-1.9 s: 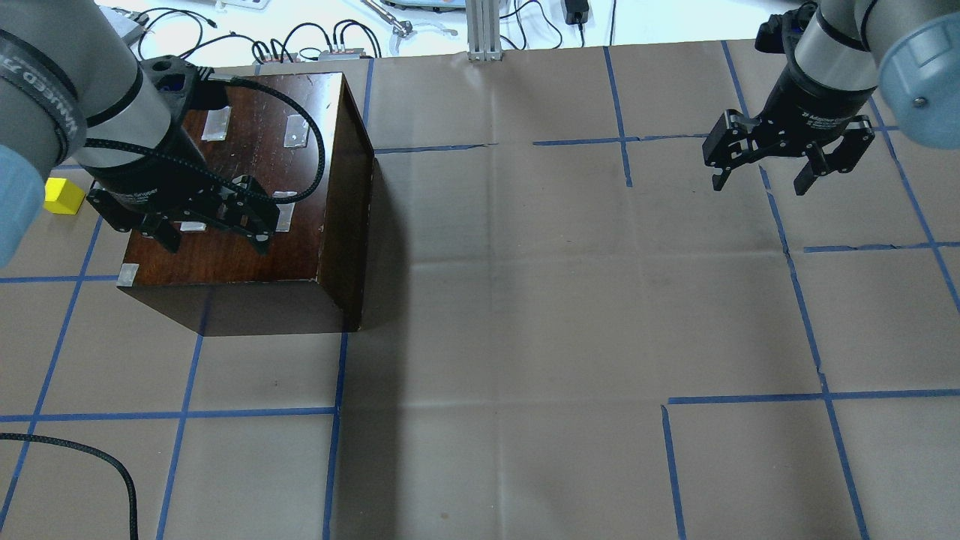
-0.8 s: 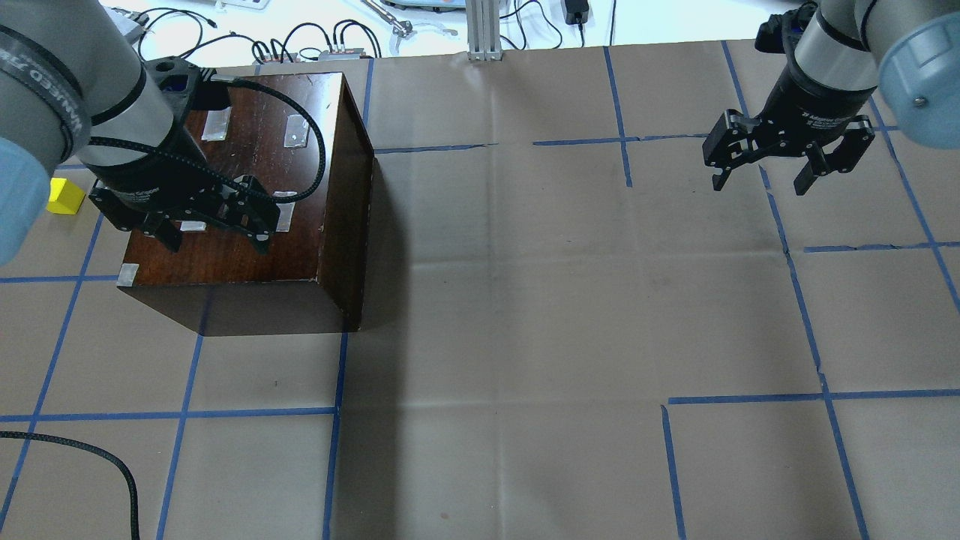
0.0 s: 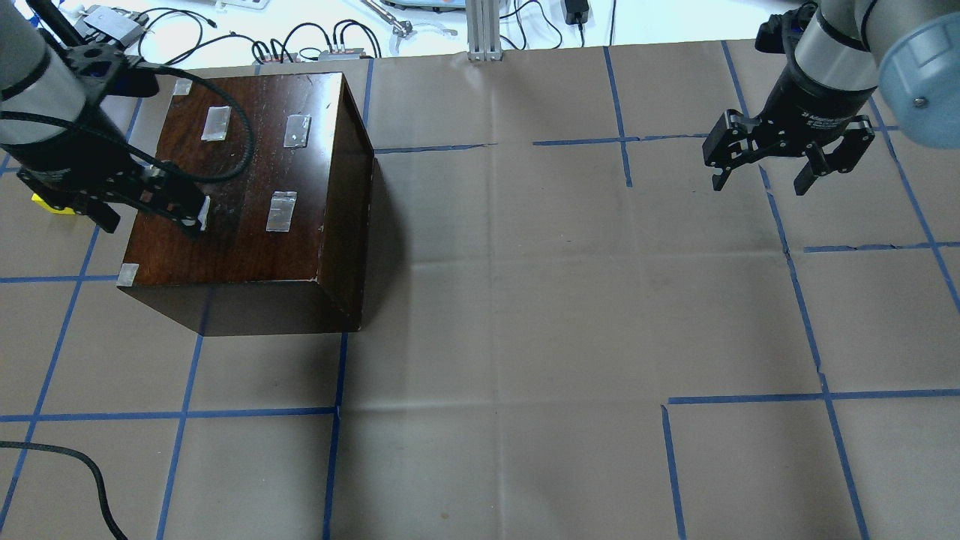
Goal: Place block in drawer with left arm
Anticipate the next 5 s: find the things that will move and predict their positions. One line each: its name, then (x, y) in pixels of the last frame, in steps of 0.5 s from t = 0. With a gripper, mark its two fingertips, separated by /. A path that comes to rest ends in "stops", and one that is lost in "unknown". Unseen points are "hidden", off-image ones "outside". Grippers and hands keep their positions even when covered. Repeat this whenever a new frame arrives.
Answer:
robot's left gripper: (108, 227)/(182, 231) (16, 213)/(81, 210) (34, 188)/(90, 182) (76, 193)/(124, 183) (101, 189)/(144, 176) (114, 195)/(155, 181) (119, 200)/(160, 186) (121, 203)/(161, 190) (118, 206)/(159, 193) (102, 212)/(147, 202) (80, 213)/(128, 205)

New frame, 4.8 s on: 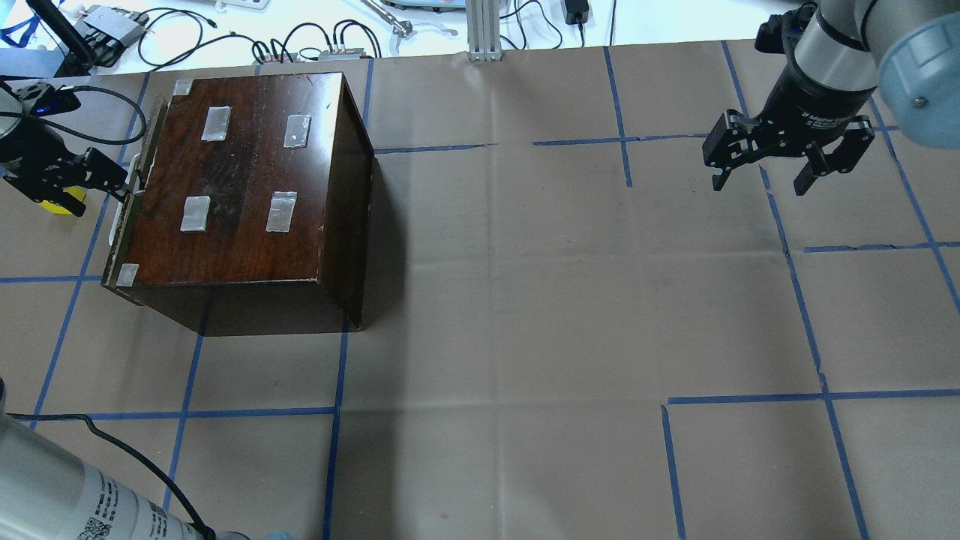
wooden drawer: (175, 202) (163, 203) (150, 204) (139, 205) (129, 207) (121, 207) stops
robot's left gripper: (87, 212)/(133, 204) (71, 215)/(119, 208) (53, 221)/(103, 213) (36, 222)/(87, 214) (27, 225)/(77, 218) (15, 223)/(66, 218) (4, 220)/(55, 216) outside/(38, 191) (6, 180)/(52, 181) (33, 192)/(75, 193) (45, 199)/(84, 200)

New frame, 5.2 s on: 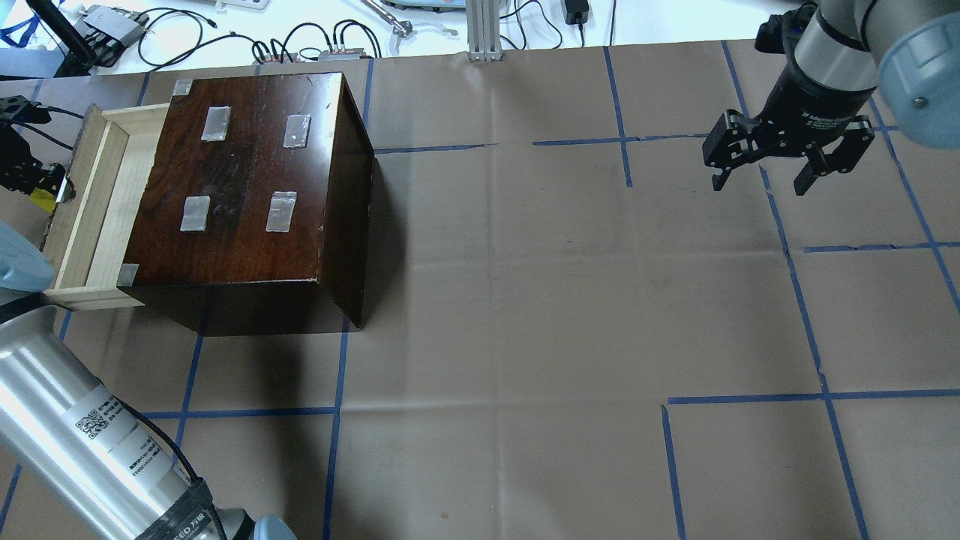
yellow block: (50, 193) hidden hidden (25, 173) (95, 197) (111, 204) (115, 208) (118, 212) stops
robot's left gripper: (48, 202)/(73, 204) outside outside (48, 197)/(84, 196) (95, 208)/(129, 205) (111, 215)/(143, 212) (116, 219)/(147, 215) (110, 218)/(150, 214) (92, 207)/(143, 202) (69, 190)/(125, 186) (120, 145)/(182, 143)

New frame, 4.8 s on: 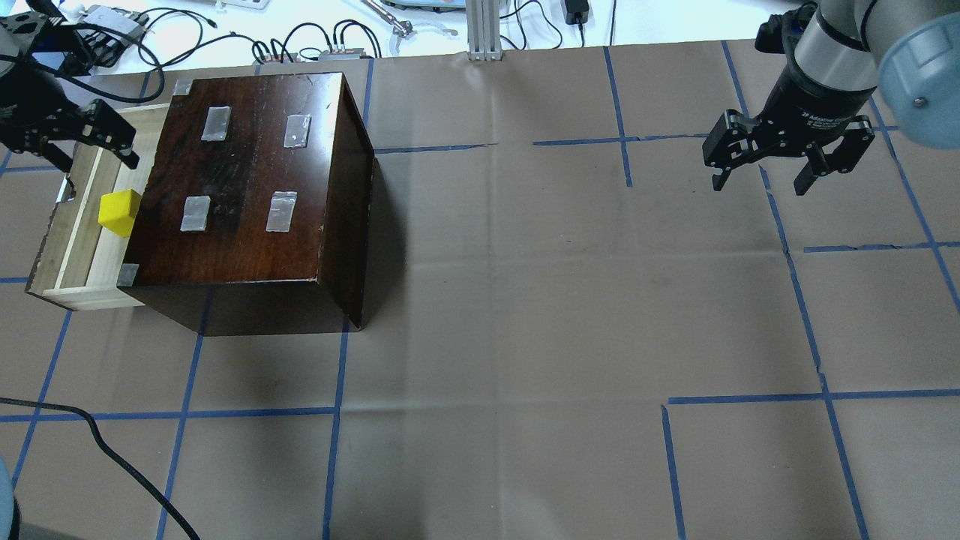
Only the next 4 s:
robot's left gripper: (85, 160)/(147, 157) (205, 144)/(271, 142) (249, 152)/(317, 153) (248, 156)/(316, 157) (247, 172)/(316, 174) (242, 188)/(312, 190) (236, 192)/(306, 195) stops

